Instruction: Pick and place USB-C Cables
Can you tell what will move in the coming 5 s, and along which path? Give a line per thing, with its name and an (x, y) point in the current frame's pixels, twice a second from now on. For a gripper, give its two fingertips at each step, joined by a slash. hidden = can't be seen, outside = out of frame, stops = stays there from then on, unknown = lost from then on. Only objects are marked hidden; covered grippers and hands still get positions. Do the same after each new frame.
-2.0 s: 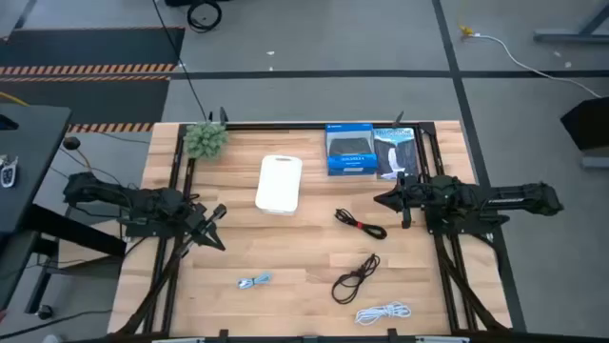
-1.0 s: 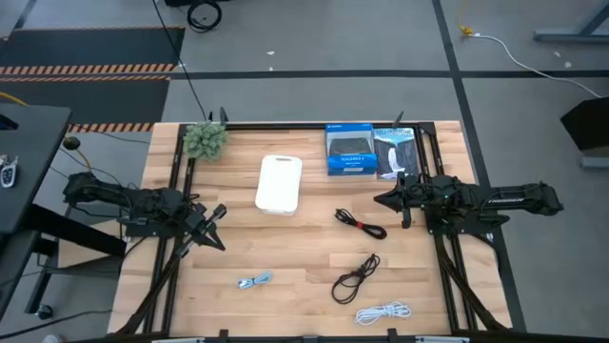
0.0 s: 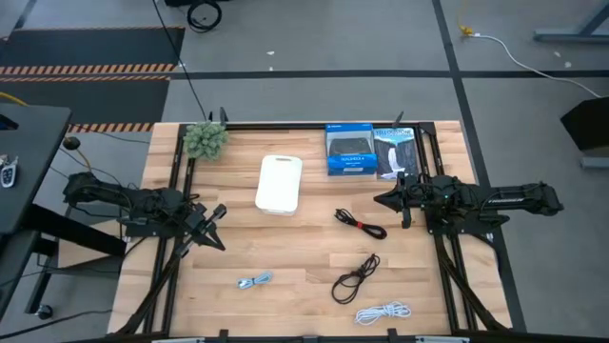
robot's right gripper: (373, 199)/(373, 199) (373, 199)/(373, 199) (373, 191)/(373, 191) (398, 150)/(397, 150) (362, 159)/(362, 158) (334, 166)/(334, 166) (319, 198)/(319, 198) (341, 213)/(342, 209) (350, 216)/(353, 205) (349, 225)/(349, 213) (350, 230)/(349, 217)

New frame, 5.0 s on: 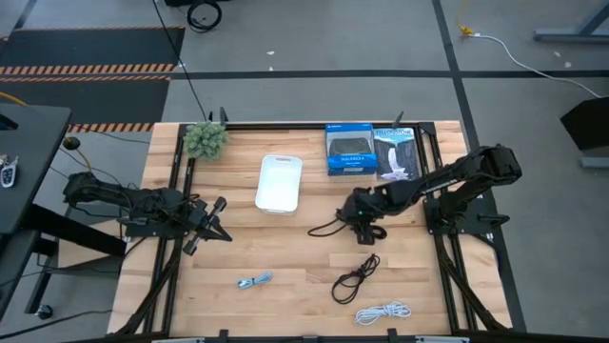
black cable with red tie: (361, 224) (358, 221) (352, 220) (332, 213) (292, 184) (269, 166) (258, 156) (267, 131) (284, 125) (301, 121) (305, 123)
robot's right gripper: (350, 230)/(349, 217) (347, 222)/(347, 217) (342, 220)/(341, 220) (321, 212)/(321, 211) (283, 173)/(283, 172) (260, 168)/(260, 168) (254, 147)/(254, 146) (265, 125)/(265, 124) (282, 123)/(282, 122) (302, 121)/(302, 120) (305, 124)/(305, 123)

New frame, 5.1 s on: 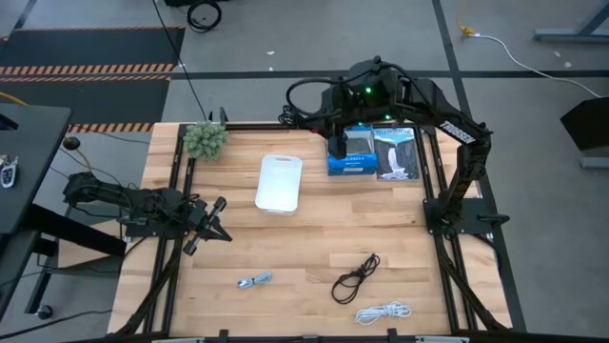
black cable with red tie: (305, 124) (299, 131) (291, 142) (285, 155) (284, 169) (283, 178) (281, 186) (278, 186) (278, 185) (281, 189) (284, 190)
robot's right gripper: (304, 125)/(304, 124) (294, 135)/(294, 134) (284, 145)/(284, 143) (281, 159)/(281, 158) (285, 172)/(285, 171) (281, 182)/(281, 181) (279, 190)/(278, 189) (275, 190)/(274, 189) (273, 190)/(273, 189) (280, 194)/(279, 192) (282, 191)/(278, 186)

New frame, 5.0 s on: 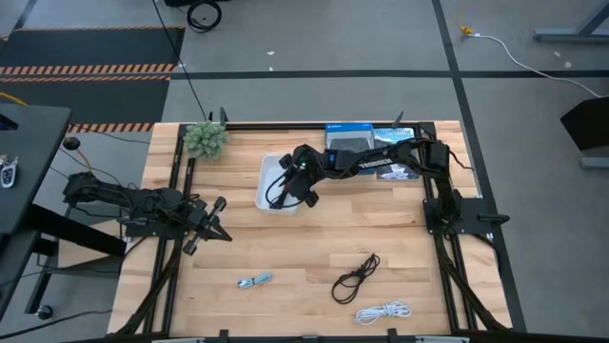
robot's right gripper: (282, 191)/(278, 186) (280, 184)/(277, 177) (286, 167)/(285, 159) (300, 162)/(299, 150) (312, 168)/(313, 145) (332, 169)/(334, 139) (335, 180)/(336, 151) (347, 219)/(340, 191) (358, 241)/(349, 220) (360, 259)/(351, 240) (365, 266)/(356, 249)

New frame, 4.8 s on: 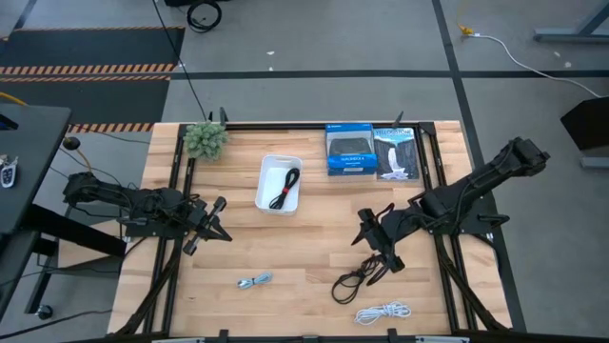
loosely looped black cable: (356, 278) (356, 279) (356, 279) (355, 279) (352, 277) (350, 269) (348, 251) (347, 231) (346, 210) (349, 185) (362, 154)
robot's right gripper: (362, 265)/(352, 247) (364, 272)/(354, 256) (367, 280)/(357, 267) (365, 278)/(358, 269) (364, 279)/(363, 277) (361, 271)/(360, 269) (362, 254)/(360, 252) (361, 235)/(360, 232) (357, 220)/(356, 218) (355, 202)/(354, 199) (361, 172)/(360, 169)

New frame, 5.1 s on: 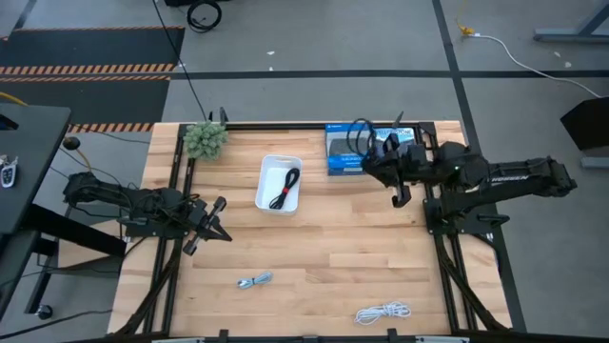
loosely looped black cable: (365, 148) (397, 115) (436, 93) (418, 85) (383, 88) (346, 100) (314, 113) (289, 127) (286, 147) (283, 166) (282, 178)
robot's right gripper: (363, 166)/(362, 163) (381, 136)/(381, 133) (412, 111)/(412, 108) (403, 101)/(404, 98) (371, 109)/(372, 105) (337, 122)/(337, 118) (306, 139)/(307, 136) (297, 149)/(298, 148) (283, 172)/(284, 172) (280, 190)/(281, 190) (280, 182)/(282, 184)

